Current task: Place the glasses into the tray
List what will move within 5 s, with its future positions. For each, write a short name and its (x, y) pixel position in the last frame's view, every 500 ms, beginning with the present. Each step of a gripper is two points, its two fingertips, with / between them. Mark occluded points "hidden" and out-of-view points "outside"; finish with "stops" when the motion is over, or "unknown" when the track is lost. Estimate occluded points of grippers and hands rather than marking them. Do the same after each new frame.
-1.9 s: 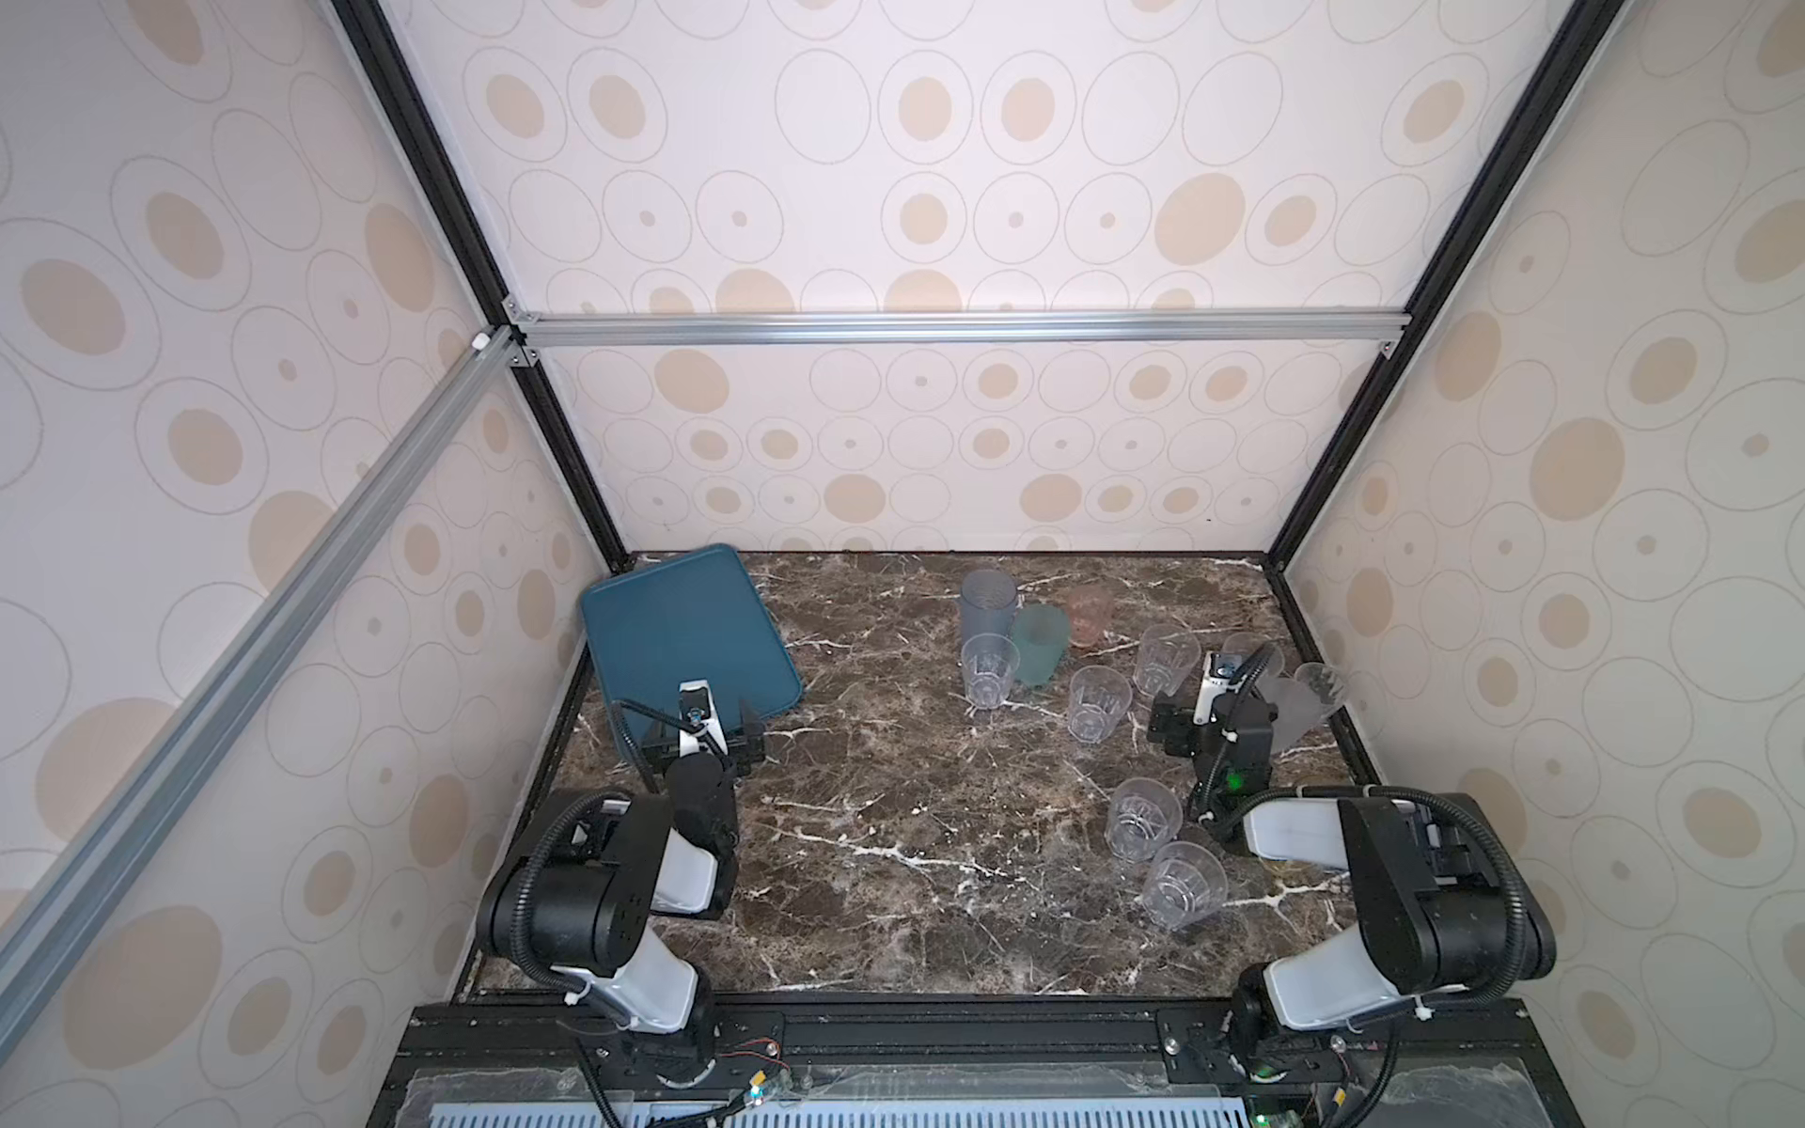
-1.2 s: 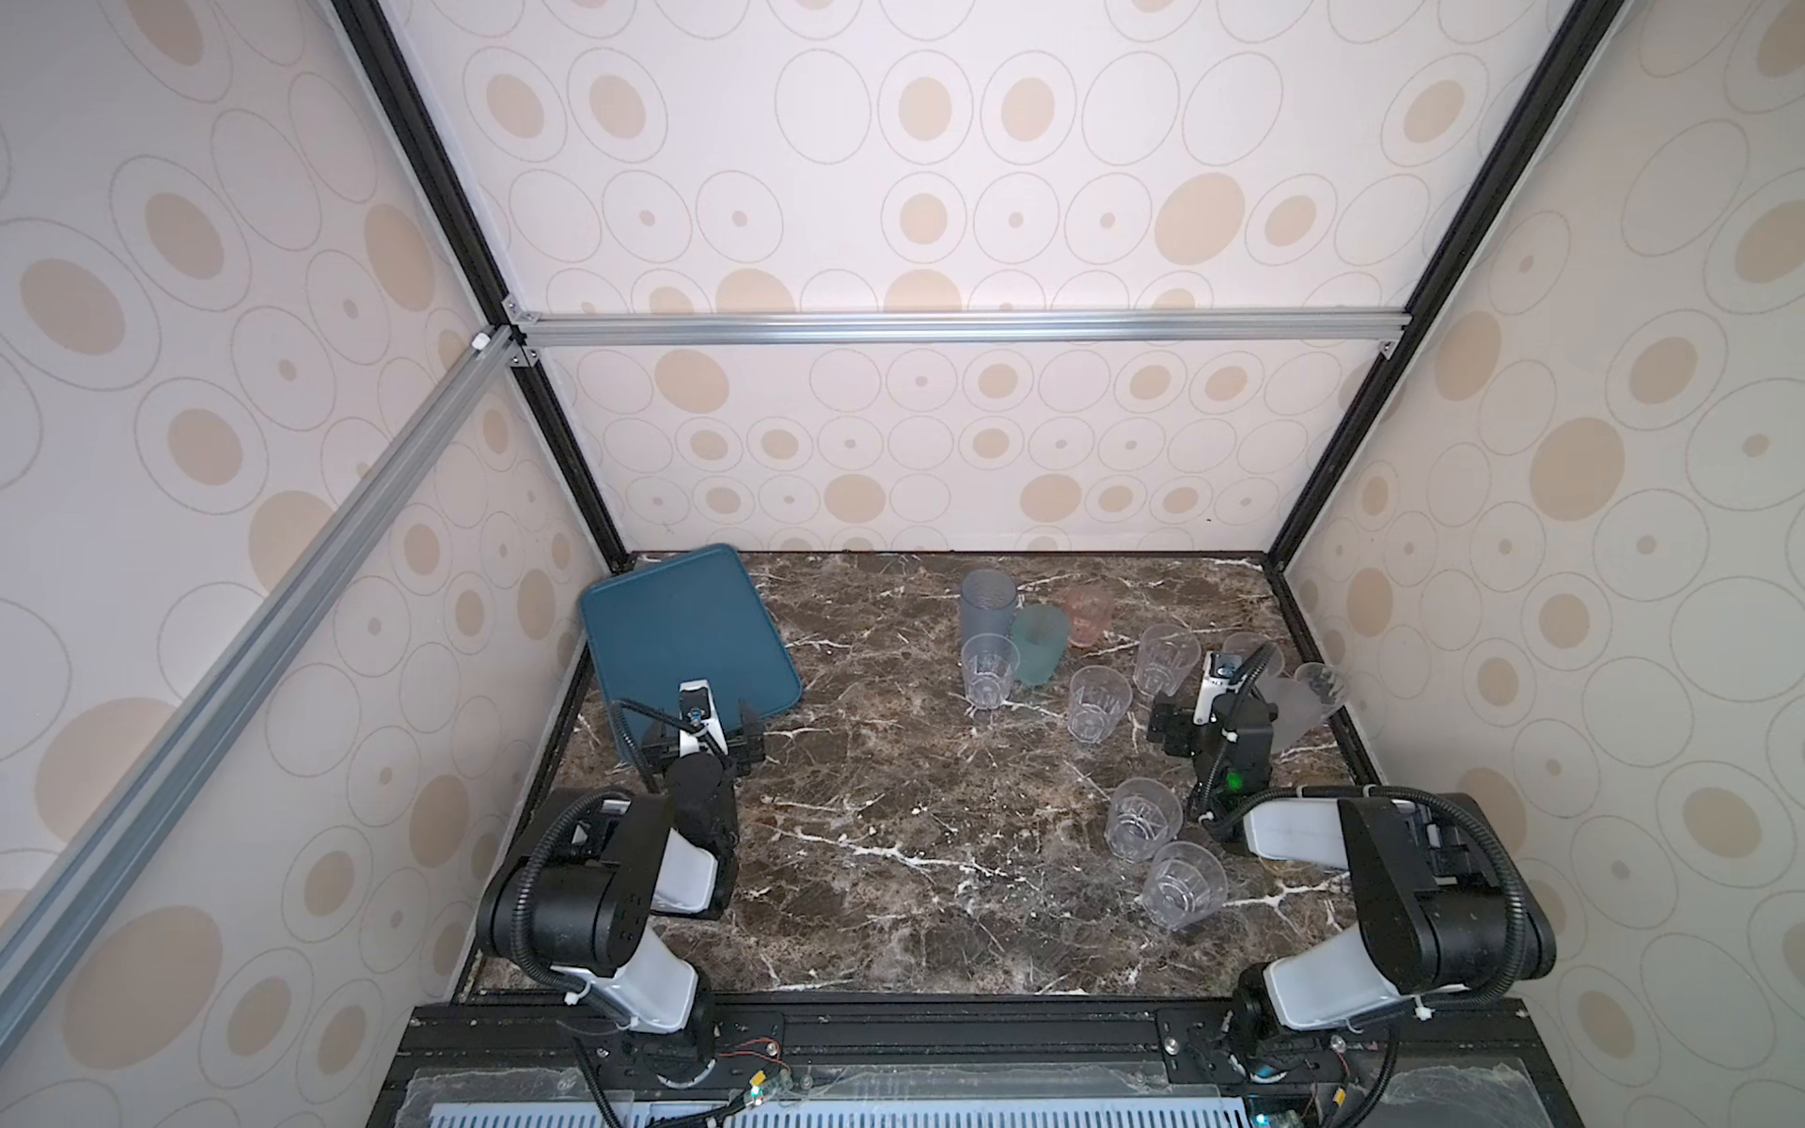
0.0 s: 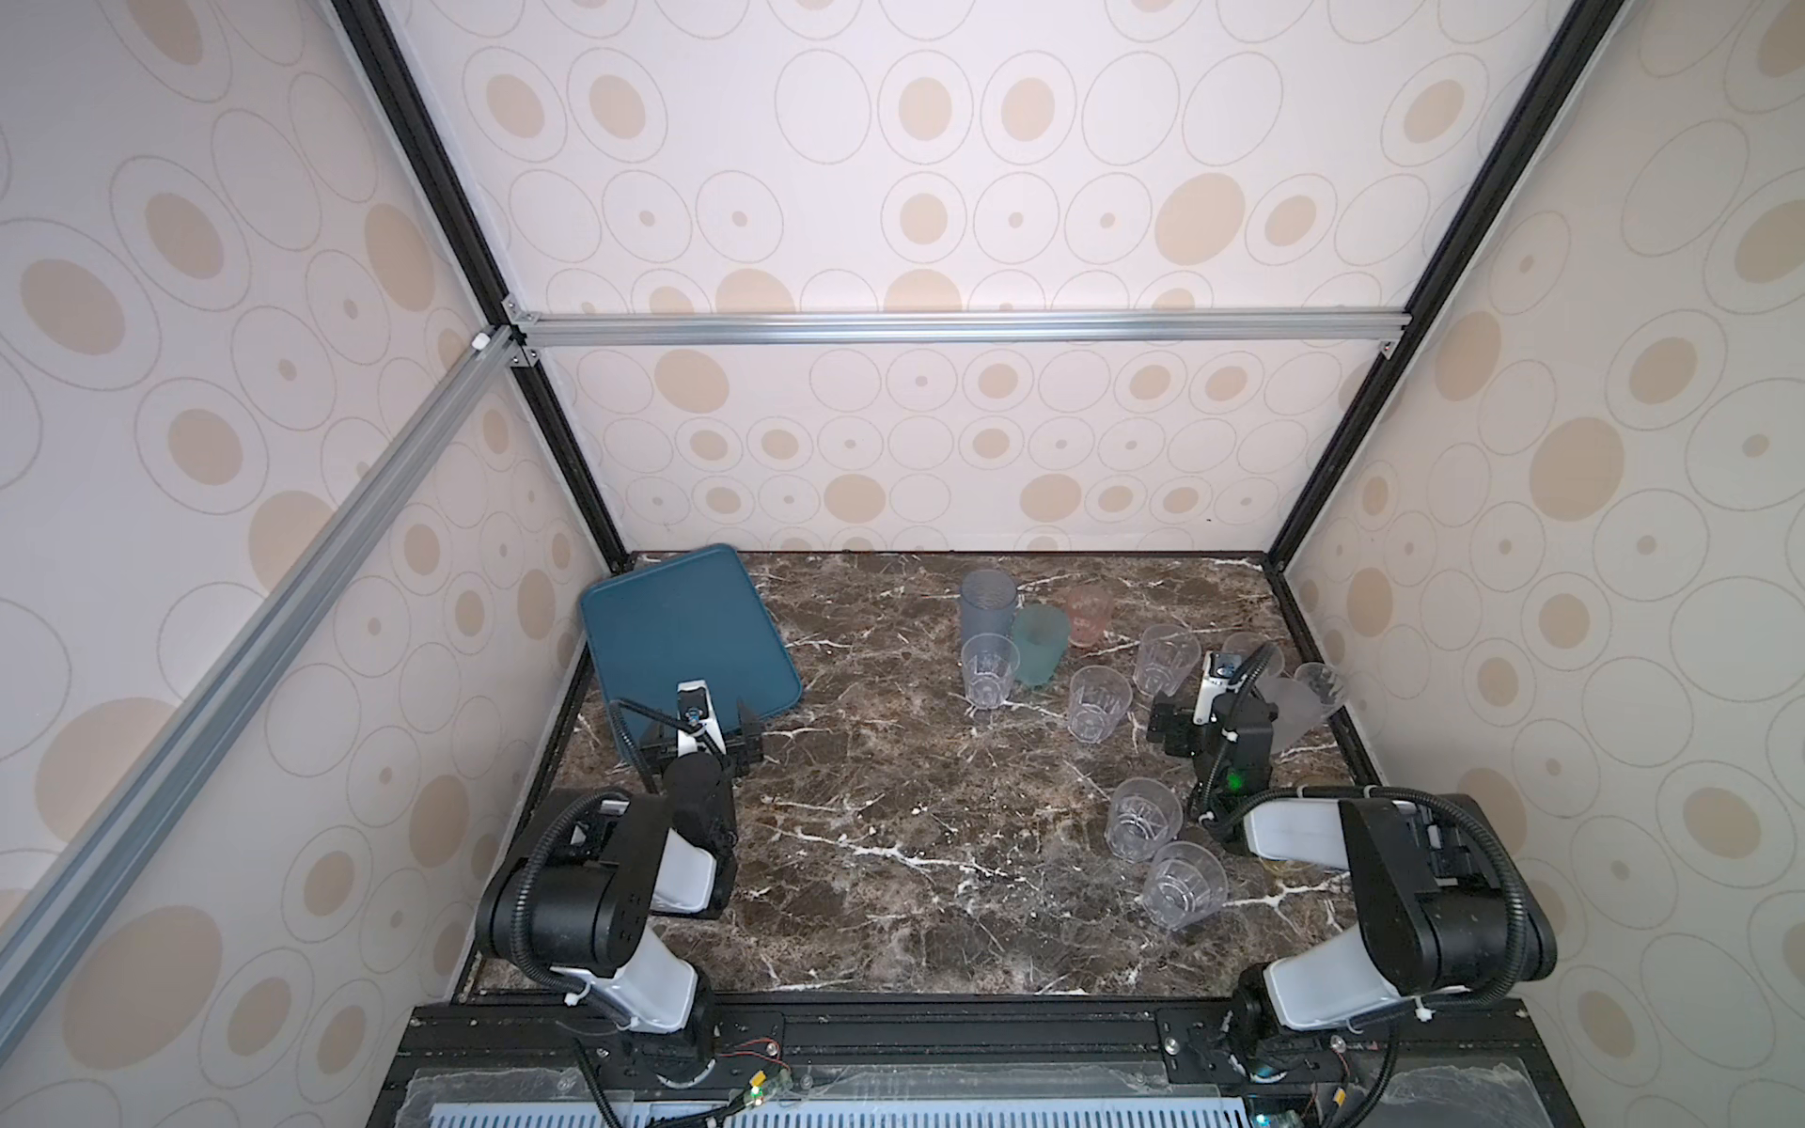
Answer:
teal tray: (688, 649) (688, 649) (688, 649) (688, 649) (688, 649) (699, 660) (730, 691) (737, 699) (742, 706) stops
left gripper: (663, 719)/(747, 705) (646, 665)/(740, 644) (702, 641)/(775, 634) (737, 678)/(786, 671) (739, 691)/(778, 685) (762, 711)/(793, 705) (852, 739)/(877, 736) (784, 714)/(819, 709) (729, 694)/(772, 689) stops
right gripper: (1159, 702)/(1221, 708) (1155, 660)/(1205, 654) (1131, 658)/(1168, 638) (1022, 689)/(1046, 669) (962, 702)/(984, 682) (959, 708)/(981, 688) (951, 713)/(970, 694) (896, 734)/(911, 716) (851, 751)/(862, 734) stops

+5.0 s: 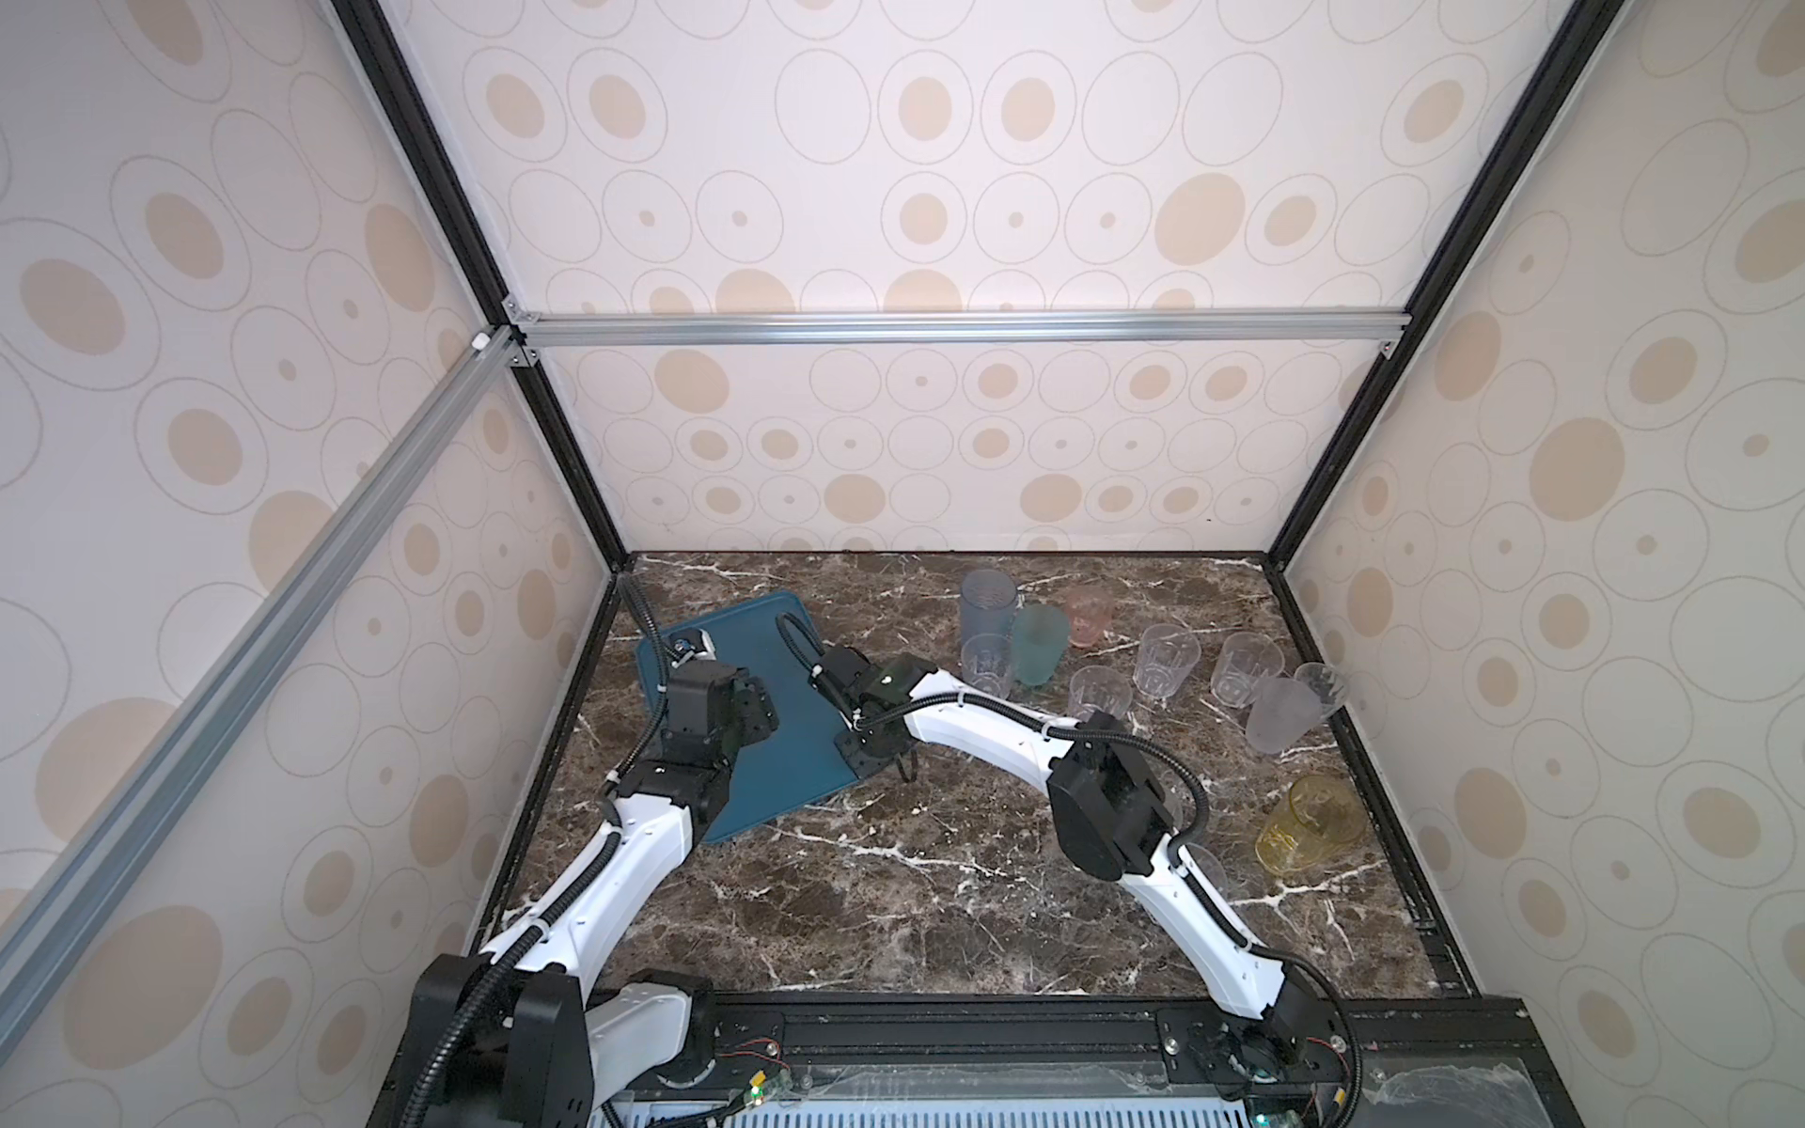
teal tray: (745, 713) (778, 784) (802, 822) (807, 815) (807, 815) (810, 815) (830, 813) (860, 809) stops
left gripper: (719, 699)/(764, 694) (719, 692)/(761, 688) (716, 696)/(754, 692) (716, 714)/(752, 710) (731, 728)/(764, 731) (762, 734)/(791, 740) (789, 709)/(819, 713) (801, 668)/(835, 671) (866, 666)/(897, 671) (887, 678)/(916, 684) (892, 682)/(920, 688)
right gripper: (846, 761)/(857, 747) (888, 767)/(900, 754) (928, 766)/(940, 755) (951, 766)/(964, 757) (952, 778)/(970, 773) (950, 785)/(969, 781) (954, 761)/(972, 756) (965, 719)/(984, 713) (1058, 612)/(1080, 592) (1043, 593)/(1065, 575) (1015, 583)/(1032, 570)

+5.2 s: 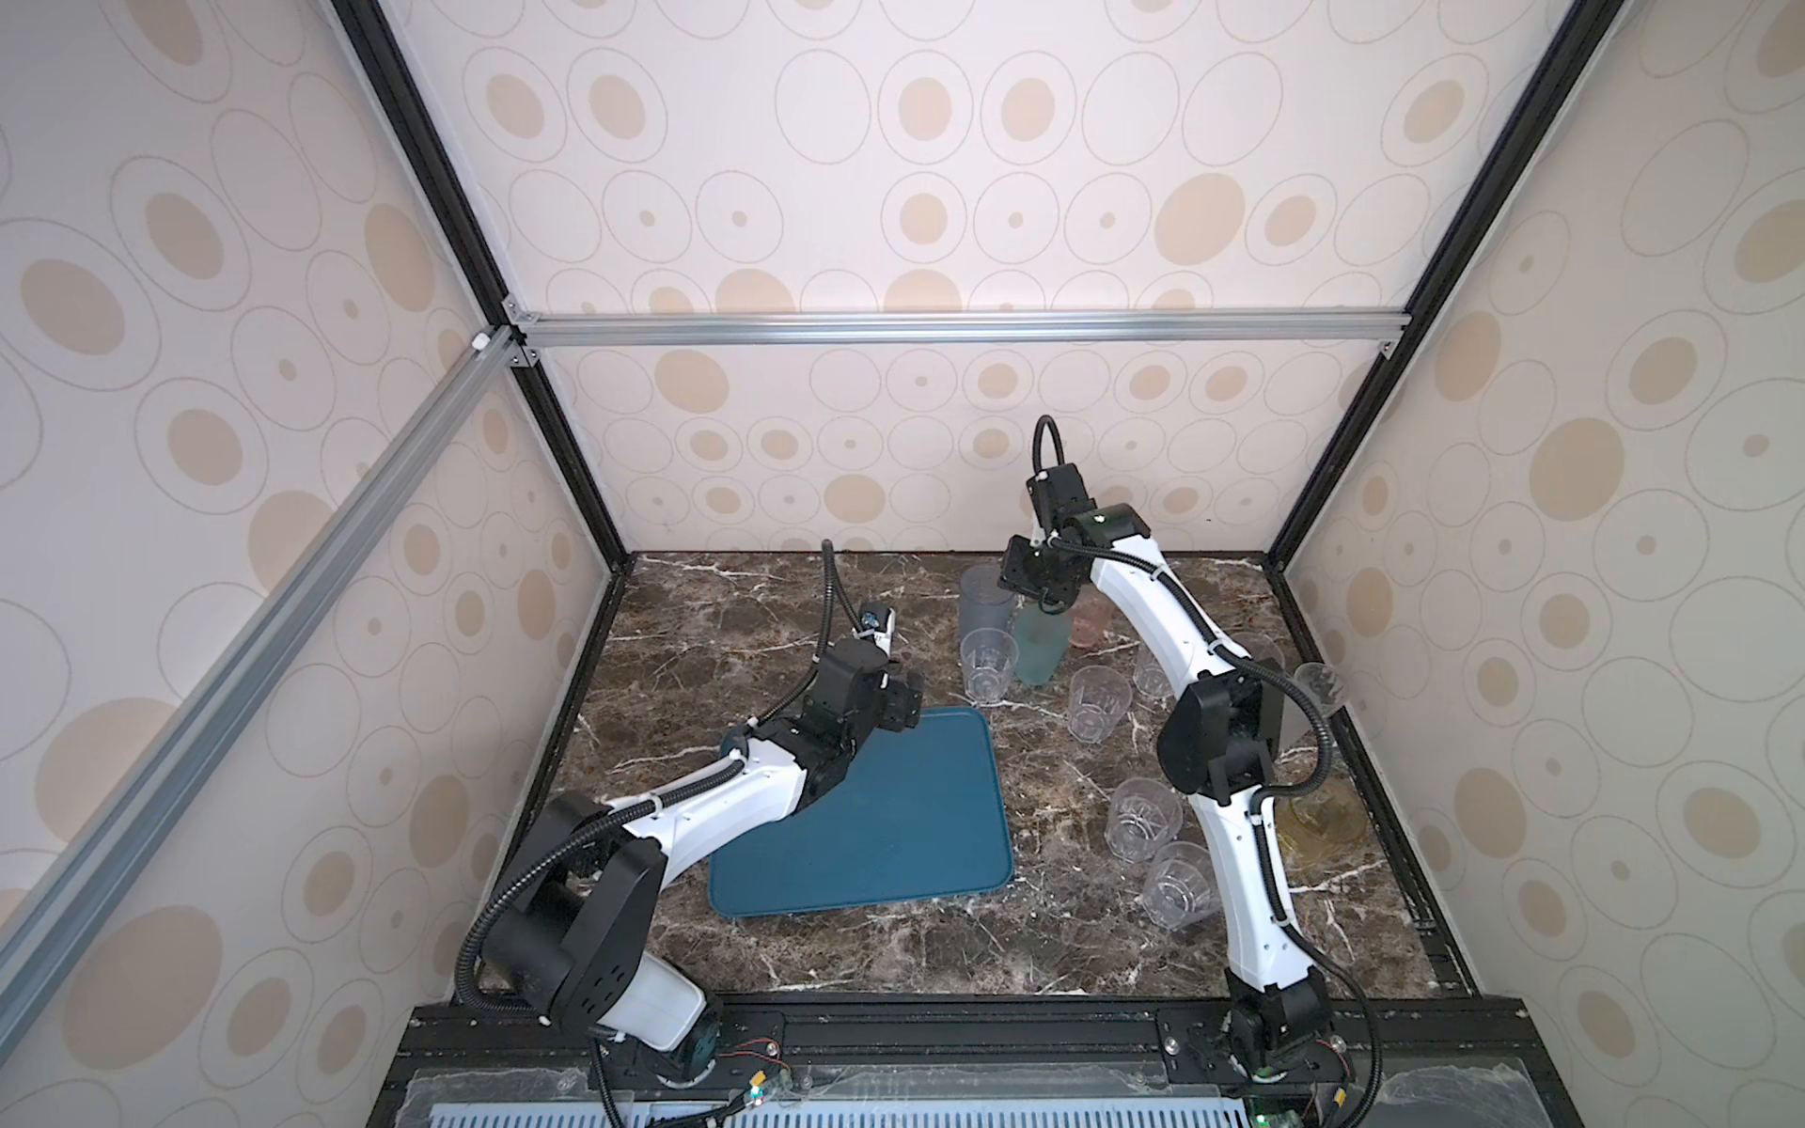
frosted blue glass: (987, 612) (976, 603) (971, 598) (919, 638) (957, 739) (970, 716) stops
left gripper: (891, 682)/(919, 688) (888, 682)/(917, 688) (878, 674)/(909, 680) (803, 656)/(837, 659) (822, 690)/(853, 693) (864, 707)/(893, 709) (868, 700)/(896, 703) (870, 688)/(898, 692) (899, 670)/(927, 677) (943, 671)/(972, 680) (944, 680)/(975, 688)
right gripper: (1004, 581)/(1018, 570) (1001, 587)/(1012, 581) (996, 581)/(1007, 576) (953, 615)/(964, 607) (975, 702)/(987, 696) (982, 687)/(994, 681) (973, 681)/(990, 675) (979, 671)/(1003, 665) (1048, 667)/(1077, 658) (1180, 705)/(1211, 698) (1276, 766)/(1307, 769)

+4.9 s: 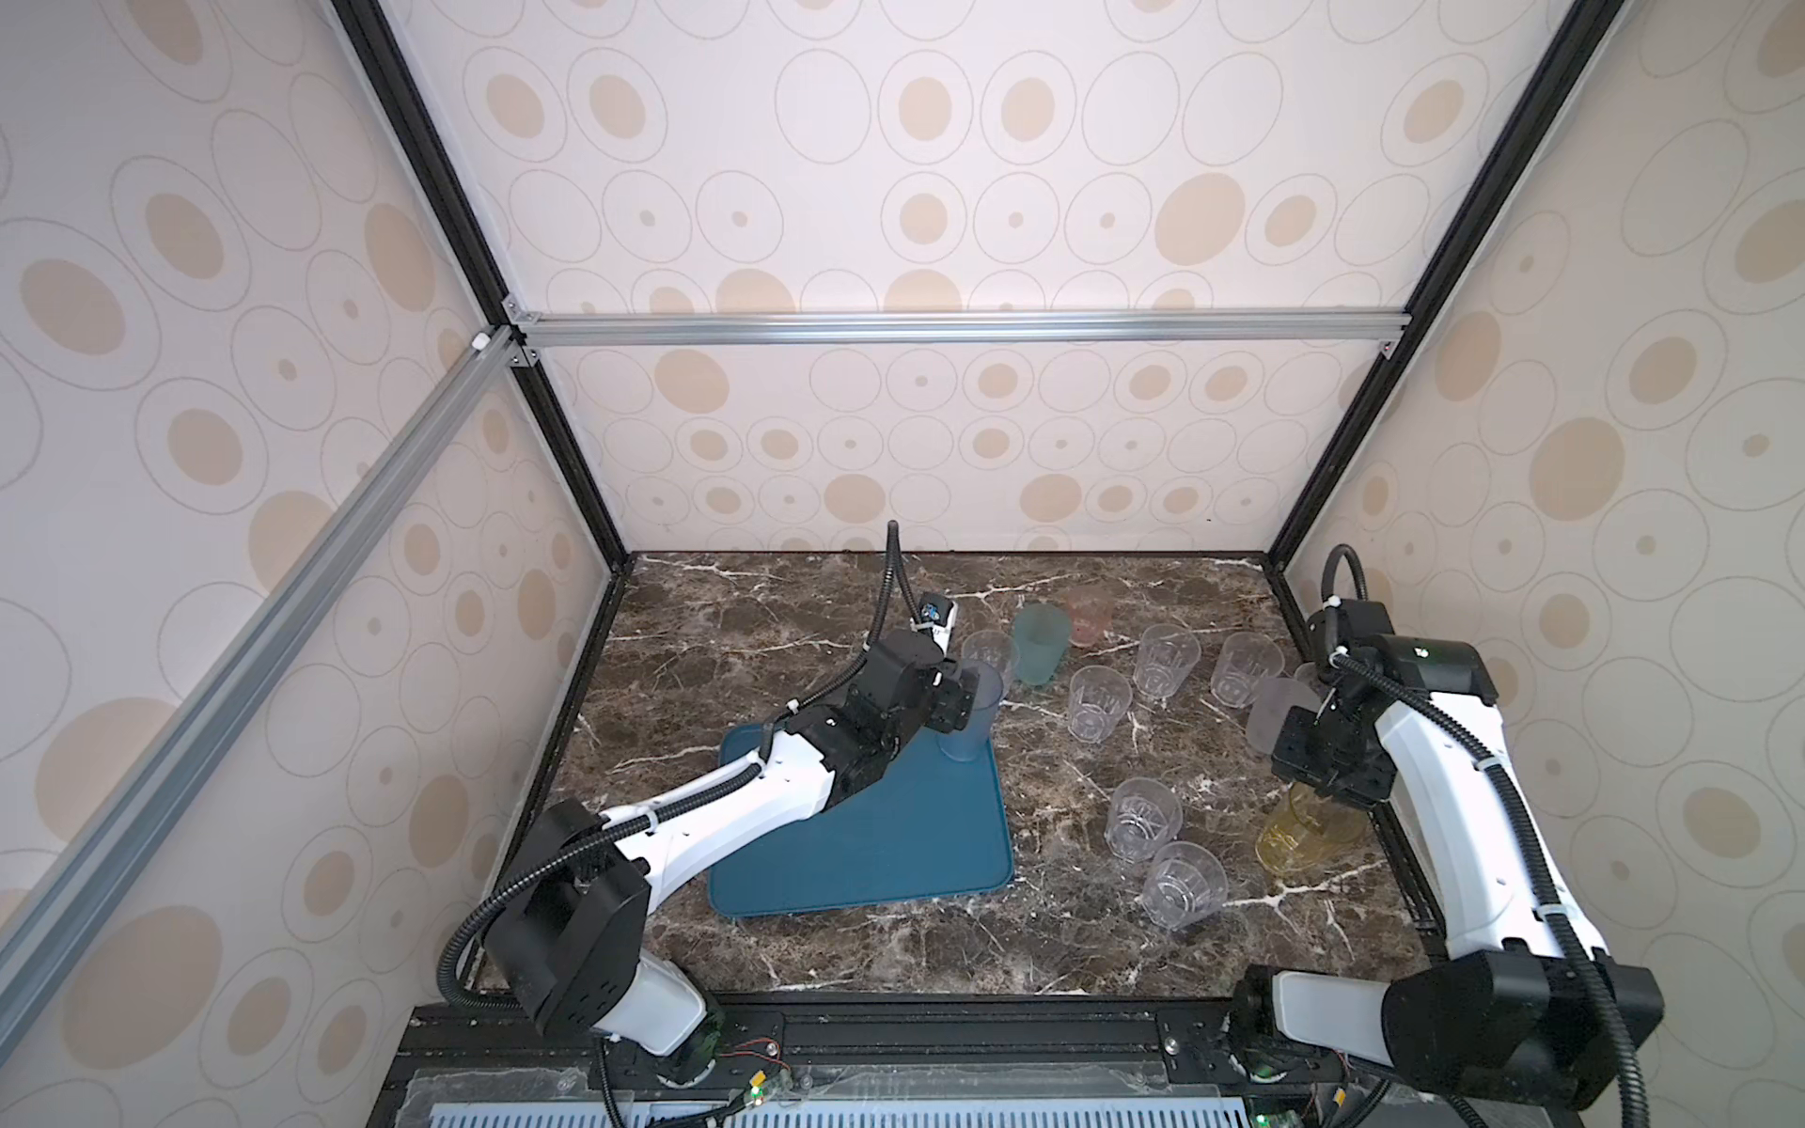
yellow glass: (1309, 823) (1309, 823) (1313, 821) (1312, 760) hidden (942, 632) (921, 664) (896, 704) (880, 728) stops
left gripper: (945, 680)/(976, 688) (942, 682)/(974, 690) (931, 680)/(962, 689) (914, 677)/(945, 686) (846, 656)/(879, 663) (775, 649)/(811, 653) (758, 653)/(793, 655) (753, 659)/(788, 660) (756, 665)/(790, 665) (787, 674)/(818, 674) (838, 696)/(866, 696)
right gripper: (1278, 764)/(1309, 767) (1263, 781)/(1294, 783) (1267, 784)/(1287, 787) (1267, 734)/(1284, 737) (1131, 634)/(1148, 632) (973, 621)/(990, 618) (912, 656)/(929, 653) (874, 697)/(891, 694) (859, 709)/(880, 706) (908, 646)/(936, 637) (936, 657)/(965, 651)

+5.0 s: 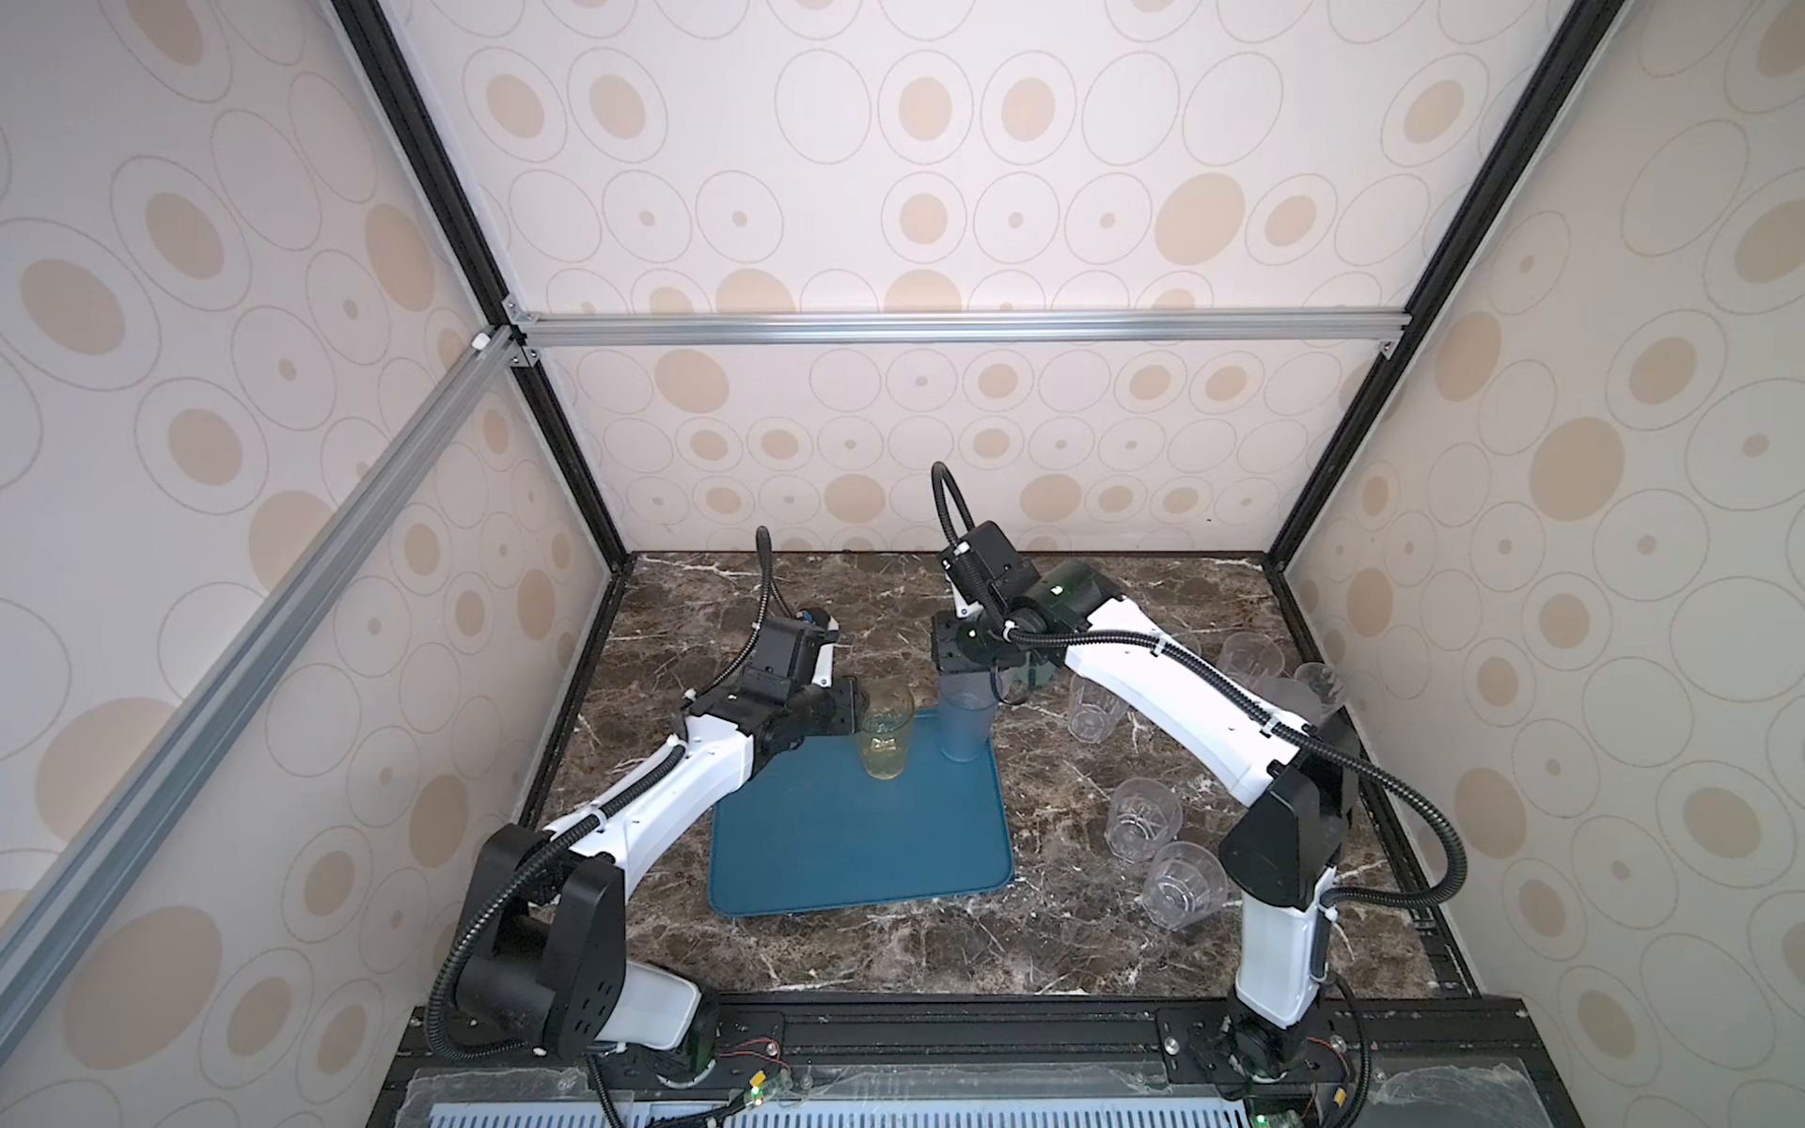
yellow glass: (880, 728) (880, 725) (893, 703) stops
left gripper: (838, 697)/(866, 697) (860, 694)/(880, 694) (868, 688)/(884, 688) (879, 681)/(893, 681) (885, 682)/(899, 682) (886, 682)/(900, 682) (886, 682)/(904, 682) (888, 682)/(909, 682) (885, 679)/(914, 682) (883, 674)/(917, 680) (872, 660)/(905, 666)
right gripper: (936, 657)/(965, 651) (936, 657)/(965, 651) (946, 657)/(974, 651) (954, 661)/(983, 655) (961, 665)/(989, 659) (964, 670)/(992, 664) (970, 674)/(998, 668) (970, 674)/(998, 668) (971, 673)/(999, 667) (976, 666)/(1004, 660) (1012, 643)/(1040, 636)

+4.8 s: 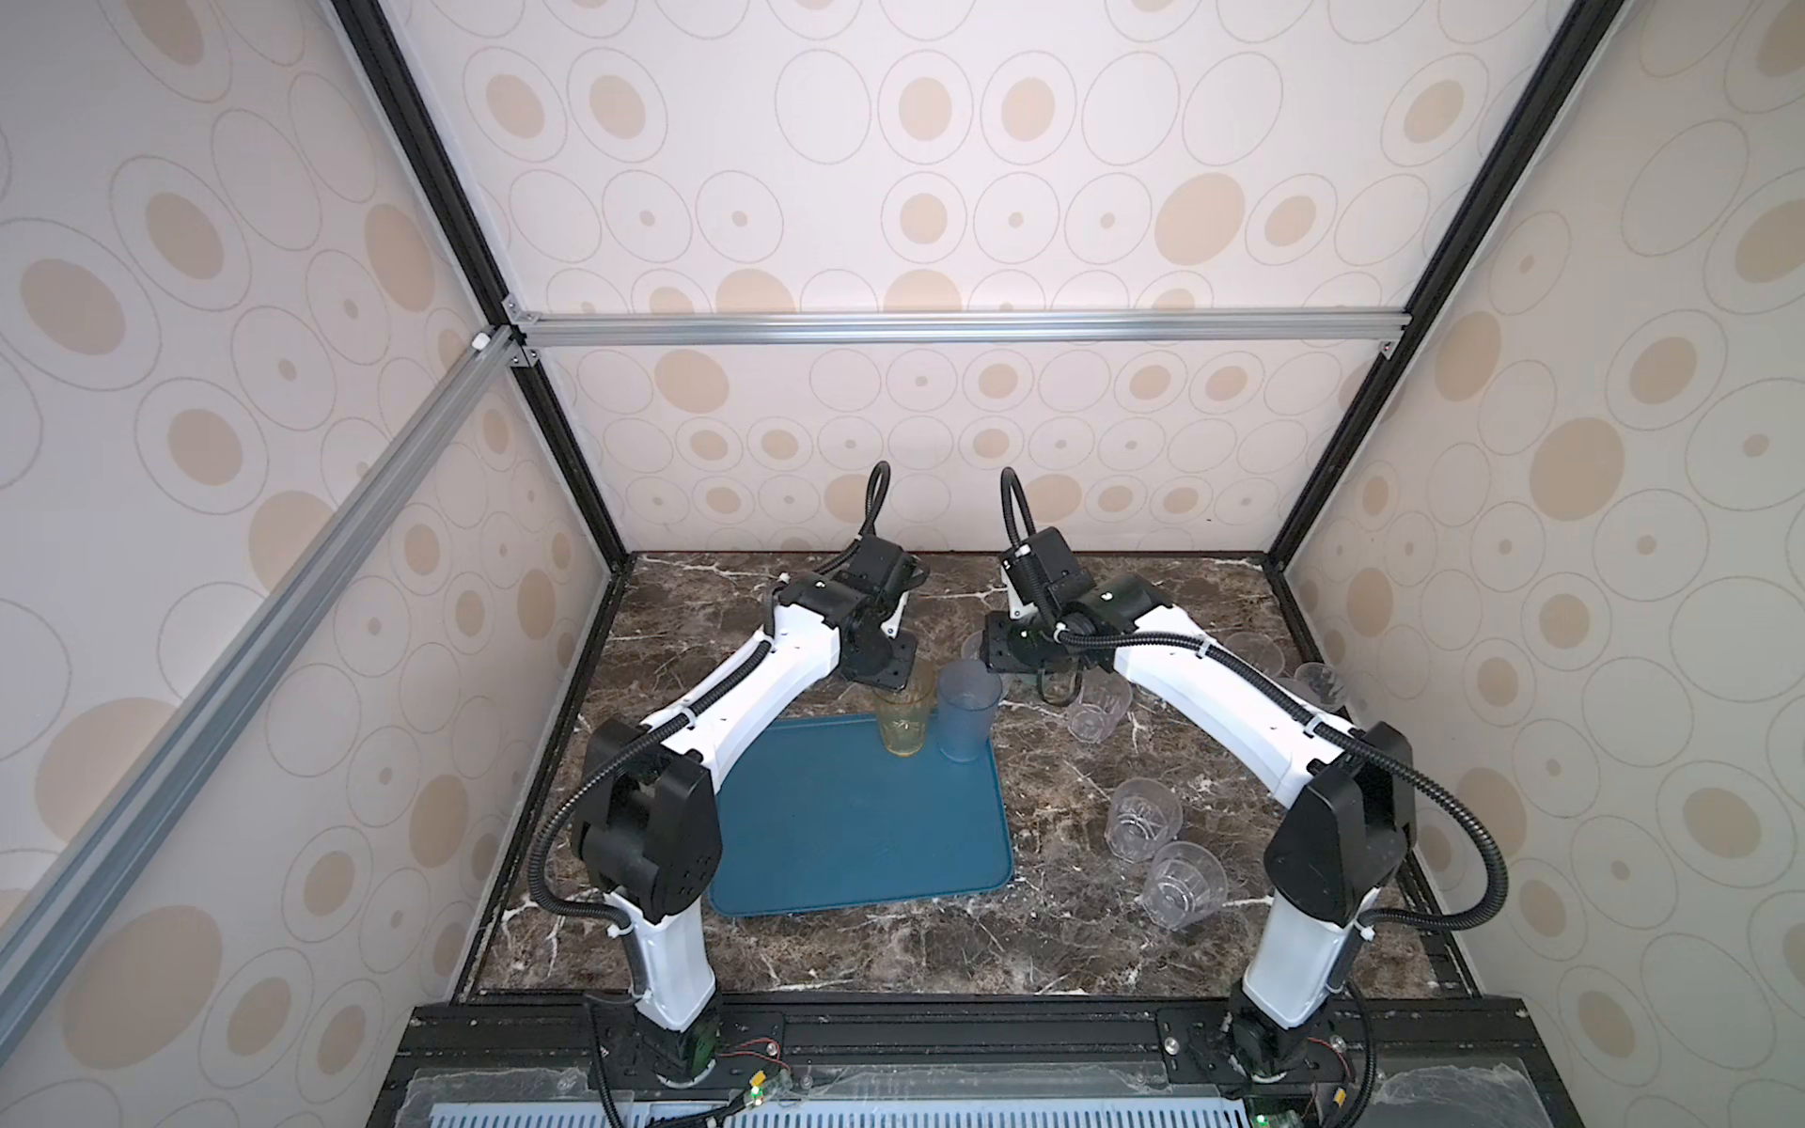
frosted green glass: (1038, 643) (1038, 643) (1038, 643) (1032, 647) (1042, 622) (941, 602) (840, 665) (802, 735) (810, 754) stops
left gripper: (880, 666)/(914, 671) (855, 648)/(889, 656) (842, 655)/(876, 664) (838, 660)/(871, 668) (836, 658)/(869, 666) (798, 624)/(834, 630) (742, 627)/(780, 629) (717, 647)/(755, 647) (729, 681)/(764, 681) (750, 722)/(780, 720) (770, 739)/(793, 737)
right gripper: (981, 657)/(1010, 651) (1074, 615)/(1099, 604) (1065, 621)/(1088, 611) (1051, 624)/(1068, 618) (1064, 603)/(1076, 595) (974, 593)/(985, 584) (869, 649)/(880, 641) (816, 716)/(829, 707) (811, 735)/(833, 728) (832, 693)/(859, 685) (857, 673)/(885, 664)

